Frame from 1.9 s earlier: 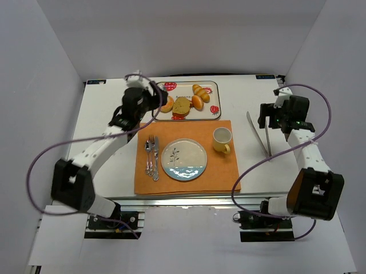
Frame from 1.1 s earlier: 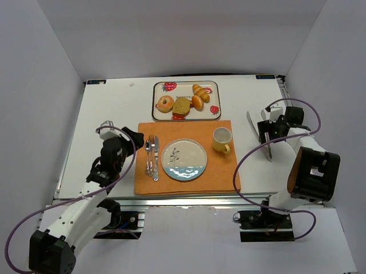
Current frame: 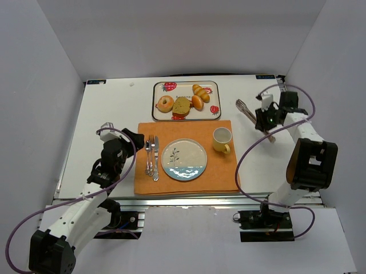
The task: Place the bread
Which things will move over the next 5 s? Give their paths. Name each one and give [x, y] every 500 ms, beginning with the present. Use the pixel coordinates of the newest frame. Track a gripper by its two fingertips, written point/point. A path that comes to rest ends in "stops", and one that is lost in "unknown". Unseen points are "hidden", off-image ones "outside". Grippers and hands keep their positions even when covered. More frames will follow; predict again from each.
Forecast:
metal tongs: [254, 120] [227, 98] [218, 102] [215, 104] [216, 100] [217, 98] [215, 101] [216, 105] [216, 107] [215, 105] [206, 139]
oval orange bread roll: [197, 103] [197, 103] [197, 103] [198, 102] [198, 102] [198, 102] [198, 102] [198, 102] [197, 102] [189, 101] [180, 141]
robot's right gripper: [256, 128]/[260, 125] [228, 101]/[232, 98] [220, 109]/[224, 106] [219, 110]/[223, 106] [218, 109]/[224, 105] [219, 104]/[225, 100] [218, 106]/[224, 101] [219, 110]/[224, 106] [220, 112]/[224, 109] [221, 107]/[224, 104] [209, 146]/[209, 141]

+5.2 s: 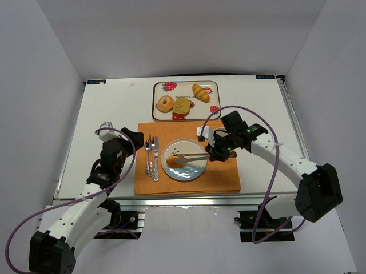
metal tongs: [202, 157] [202, 156] [201, 150] [207, 129] [224, 101] [228, 102] [225, 105] [224, 106] [223, 104] [223, 106] [224, 110]
striped croissant: [201, 93] [201, 93] [201, 93] [201, 93] [201, 93] [201, 93] [201, 93] [201, 93] [201, 93] [200, 95] [195, 98]
robot's right gripper: [210, 159]/[210, 155] [209, 161]/[209, 154] [207, 158]/[208, 150] [212, 118]/[214, 115] [227, 107]/[230, 105] [230, 107]/[235, 105] [228, 110]/[235, 107] [227, 113]/[234, 109] [226, 110]/[232, 107] [227, 111]/[229, 110] [229, 106]/[232, 104]

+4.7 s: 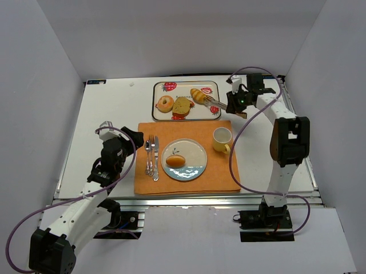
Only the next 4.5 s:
metal tongs: [224, 107] [224, 112] [220, 151] [222, 159] [223, 161] [223, 161] [224, 160] [224, 159] [243, 141] [259, 131]
striped croissant: [200, 96] [190, 99] [178, 144] [181, 152] [183, 153] [185, 152] [188, 151] [193, 149] stops
robot's left gripper: [129, 140]/[141, 133] [129, 139]/[141, 132] [130, 138]/[142, 131] [130, 138]/[142, 131] [130, 138]/[142, 131] [130, 138]/[142, 131] [130, 138]/[142, 131] [130, 138]/[142, 131] [138, 134]/[138, 134] [138, 138]/[148, 133]
robot's right gripper: [227, 111]/[230, 109] [229, 115]/[232, 112] [227, 156]/[228, 152] [228, 163]/[230, 160] [229, 166]/[231, 162] [229, 166]/[232, 161] [229, 167]/[233, 160] [229, 165]/[232, 160] [242, 127]/[244, 126] [262, 137]/[266, 137]

